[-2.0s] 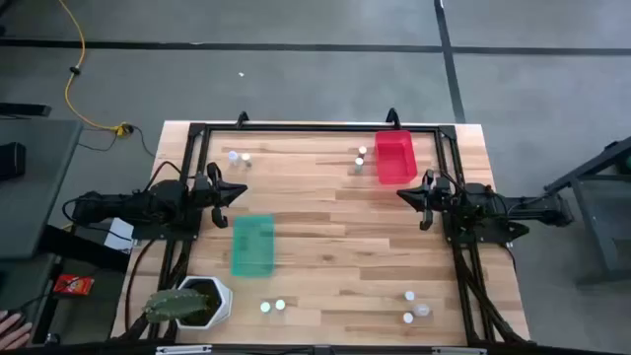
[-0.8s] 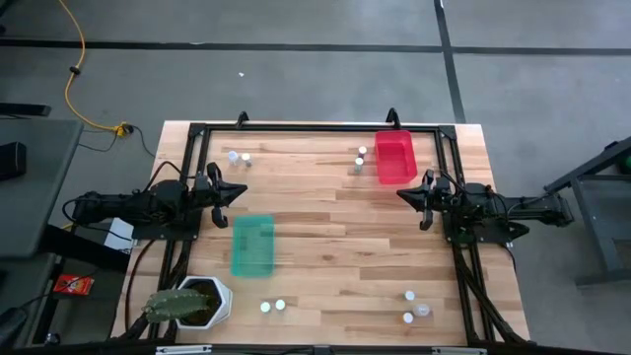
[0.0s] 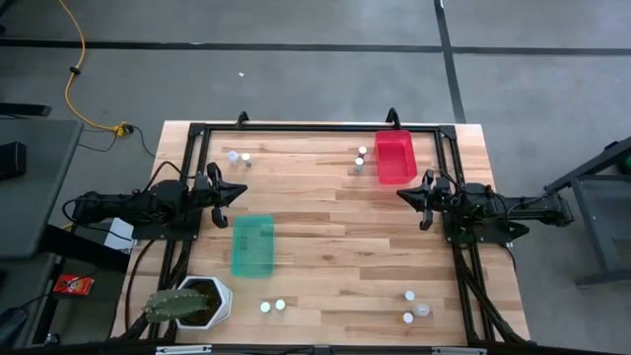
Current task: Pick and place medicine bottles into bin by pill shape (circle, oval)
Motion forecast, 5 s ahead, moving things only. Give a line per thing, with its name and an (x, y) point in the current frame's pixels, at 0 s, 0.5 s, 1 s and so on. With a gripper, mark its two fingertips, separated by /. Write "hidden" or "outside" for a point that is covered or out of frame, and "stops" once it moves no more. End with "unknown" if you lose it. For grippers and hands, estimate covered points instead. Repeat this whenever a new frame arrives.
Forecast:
robot's right gripper: (396, 192)/(396, 192) (396, 192)/(396, 192) (396, 192)/(396, 192) (396, 192)/(396, 192) (414, 168)/(414, 168) (405, 157)/(405, 155) (363, 153)/(374, 150) (351, 162)/(365, 160) (354, 163)/(367, 161) (354, 164)/(364, 162) (356, 164)/(361, 163)

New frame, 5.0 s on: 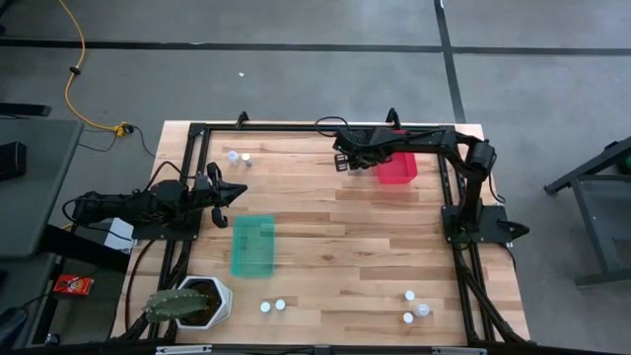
small white-capped medicine bottle: (359, 166) hidden hidden hidden hidden (395, 156) hidden hidden hidden hidden (395, 156)
robot's left gripper: (247, 188)/(247, 188) (247, 188)/(247, 188) (247, 188)/(247, 188) (247, 188)/(247, 188) (247, 188)/(247, 188) (247, 188)/(247, 188) (247, 187)/(247, 188) (234, 171)/(234, 171) (249, 155)/(251, 165) (260, 159)/(262, 172) (261, 158)/(263, 170)
robot's right gripper: (356, 164)/(361, 163) (374, 162)/(380, 159) (395, 155)/(401, 154) (392, 154)/(398, 153) (391, 155)/(398, 153) (390, 150)/(401, 148) (366, 164)/(373, 158) (360, 177)/(365, 168) (359, 178)/(363, 169) (358, 182)/(360, 172) (391, 271)/(398, 261)

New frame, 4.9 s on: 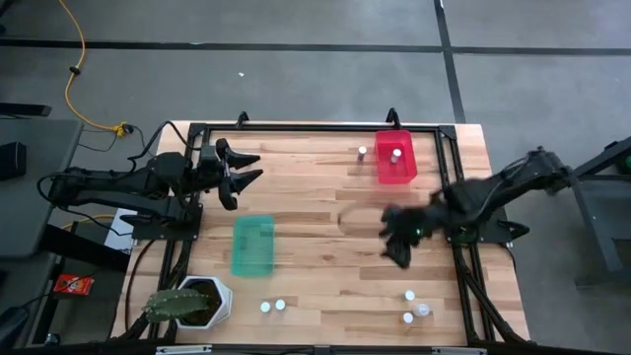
orange medicine bottle: (407, 318) hidden hidden hidden hidden hidden hidden (335, 199) (312, 177) hidden hidden
robot's left gripper: (261, 158)/(263, 170) (262, 159)/(265, 171) (264, 160)/(266, 172) (265, 160)/(267, 172) (265, 160)/(267, 172) (265, 160)/(267, 172) (265, 160)/(267, 172) (266, 162)/(269, 174) (275, 166)/(277, 178) stops
robot's right gripper: (383, 258)/(388, 248) (394, 323)/(407, 318) (401, 321)/(414, 316) (401, 319)/(414, 313) (404, 319)/(415, 314) (404, 320)/(412, 316) (393, 283)/(396, 277) (334, 193)/(337, 187) (318, 181)/(319, 175) (349, 153)/(352, 148) (404, 167)/(409, 164)

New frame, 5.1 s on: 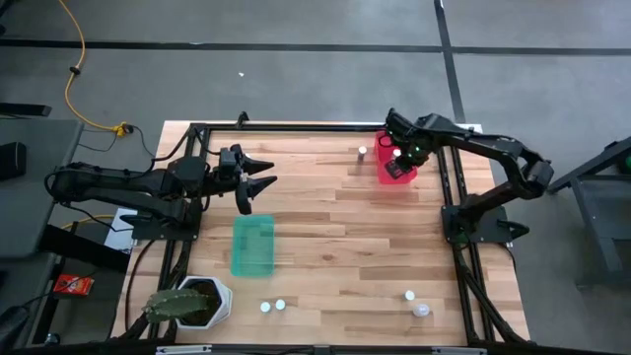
robot's left gripper: (274, 165)/(277, 177) (274, 164)/(277, 176) (274, 164)/(277, 176) (274, 164)/(277, 176) (274, 164)/(277, 176) (274, 164)/(277, 176) (244, 142)/(253, 148) (238, 149)/(251, 156) (242, 150)/(255, 156) (242, 152)/(253, 157) (243, 155)/(254, 159)
robot's right gripper: (404, 169)/(409, 166) (402, 168)/(408, 166) (399, 169)/(408, 166) (376, 142)/(384, 137) (367, 166)/(368, 158) (365, 173)/(366, 164) stops

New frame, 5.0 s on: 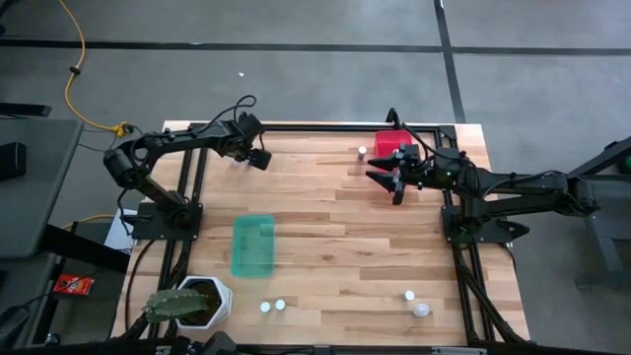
pale purple medicine bottle: (246, 160) hidden hidden hidden (299, 174) hidden hidden hidden hidden hidden (246, 236)
robot's left gripper: (243, 155)/(254, 159) (246, 156)/(251, 159) (270, 143)/(274, 145) (292, 164)/(293, 170) (293, 169)/(294, 174) (265, 210)/(266, 217) (246, 227)/(248, 234) (248, 230)/(250, 237) (247, 229)/(250, 241) (284, 165)/(289, 179) (290, 165)/(294, 178)

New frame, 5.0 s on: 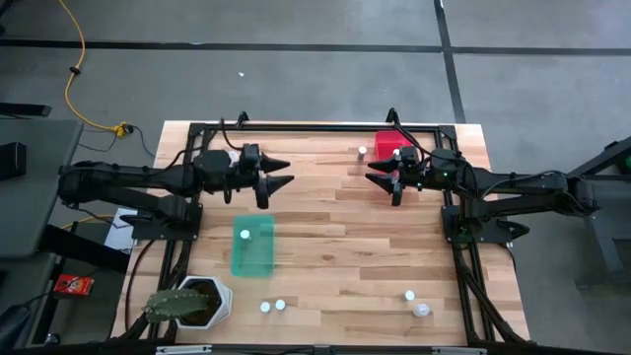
white medicine bottle with green label: (234, 158) (234, 158) (234, 158) (234, 158) (234, 158) (234, 158) (234, 158) (234, 158) hidden hidden (299, 177)
robot's left gripper: (290, 165)/(294, 178) (291, 165)/(294, 179) (286, 157)/(291, 168) (230, 143)/(242, 148) (227, 146)/(241, 148) (227, 157)/(240, 156) (228, 154)/(240, 154) (231, 154)/(238, 154) (245, 141)/(251, 141) (284, 152)/(286, 158) (290, 171)/(291, 177)

